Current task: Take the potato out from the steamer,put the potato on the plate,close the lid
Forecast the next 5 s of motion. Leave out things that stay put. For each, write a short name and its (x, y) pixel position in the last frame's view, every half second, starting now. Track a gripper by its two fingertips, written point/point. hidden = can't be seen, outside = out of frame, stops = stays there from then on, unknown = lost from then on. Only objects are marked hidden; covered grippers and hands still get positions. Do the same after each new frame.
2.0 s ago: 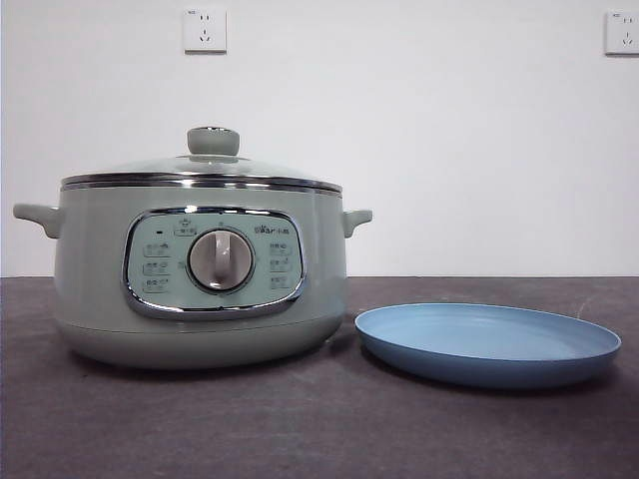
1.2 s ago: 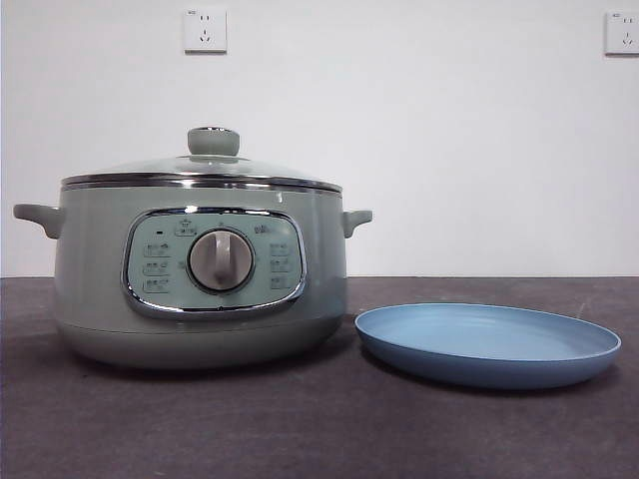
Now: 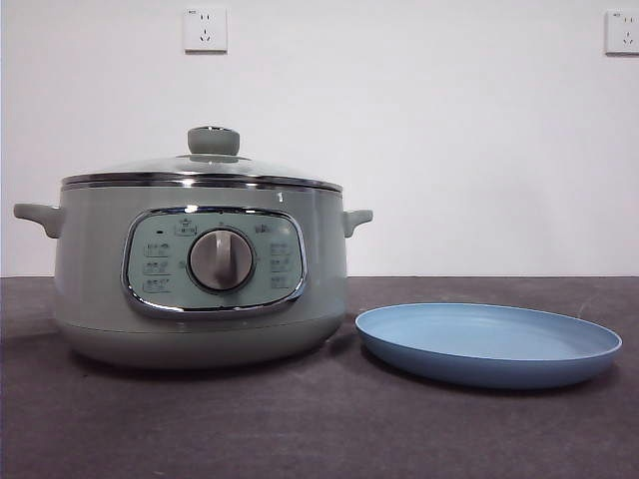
glass lid with knob: (203, 166) (203, 166) (203, 166) (203, 166) (201, 160) (198, 144) hidden hidden hidden hidden hidden
left gripper: outside (161, 48)/(228, 13) (190, 131)/(257, 109) (189, 154)/(251, 140) (195, 142)/(241, 142) (190, 118)/(237, 121) outside outside outside outside outside
right gripper: outside outside outside outside outside outside outside (300, 0)/(353, 23) (224, 39)/(294, 75) (173, 179)/(256, 198) (173, 244)/(245, 255)

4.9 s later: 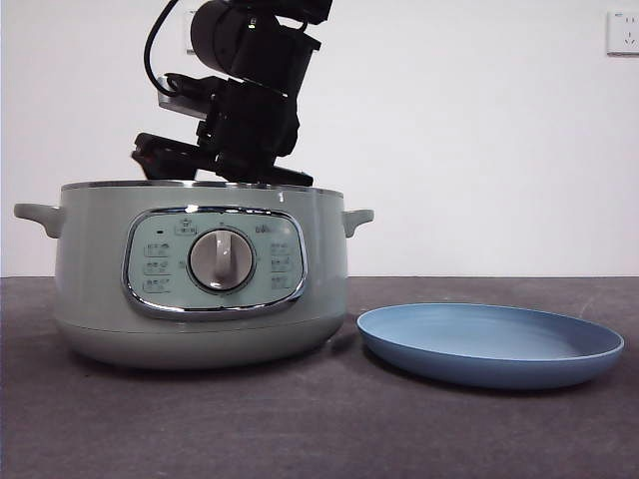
glass lid with knob: hidden hidden (152, 0) (152, 0) (151, 3) (150, 4) (154, 7) (178, 88) (204, 149) (205, 165) (205, 166)
orange-brown potato: hidden hidden (548, 90) (529, 212) (514, 315) (514, 321) stops
left gripper: outside outside outside outside outside outside outside (175, 62)/(224, 68) (199, 125)/(246, 126) (202, 150)/(246, 150) (193, 154)/(254, 154)
right gripper: (173, 244)/(245, 255) outside (515, 98)/(573, 70) (495, 214)/(553, 194) (475, 311)/(538, 301) (467, 283)/(548, 283) (473, 147)/(566, 165) outside outside outside outside

